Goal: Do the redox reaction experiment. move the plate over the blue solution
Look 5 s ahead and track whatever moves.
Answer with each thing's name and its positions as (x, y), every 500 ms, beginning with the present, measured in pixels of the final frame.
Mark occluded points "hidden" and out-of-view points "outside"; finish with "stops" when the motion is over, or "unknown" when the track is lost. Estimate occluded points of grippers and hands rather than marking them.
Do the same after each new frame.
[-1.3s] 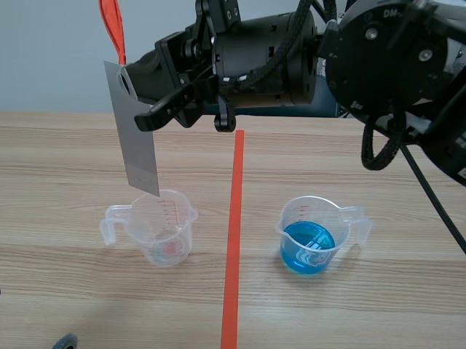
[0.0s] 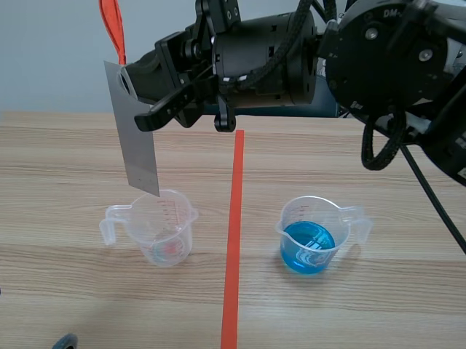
metal plate with red ribbon: (135, 127) (148, 127) (172, 128) (237, 127) (310, 113) (360, 89) (356, 118) (353, 112) stops
robot's left gripper: (25, 324) (25, 324) (25, 324) (25, 323) outside outside outside (48, 214) (104, 190) (180, 190) (214, 197)
robot's right gripper: (139, 76) (141, 77) (180, 79) (249, 80) (332, 59) (395, 31) (391, 60) (391, 53) stops

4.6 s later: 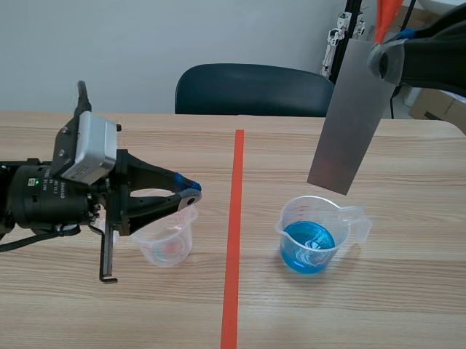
robot's left gripper: (190, 195) (217, 191) (227, 188) (232, 196) (228, 197) (230, 188) stops

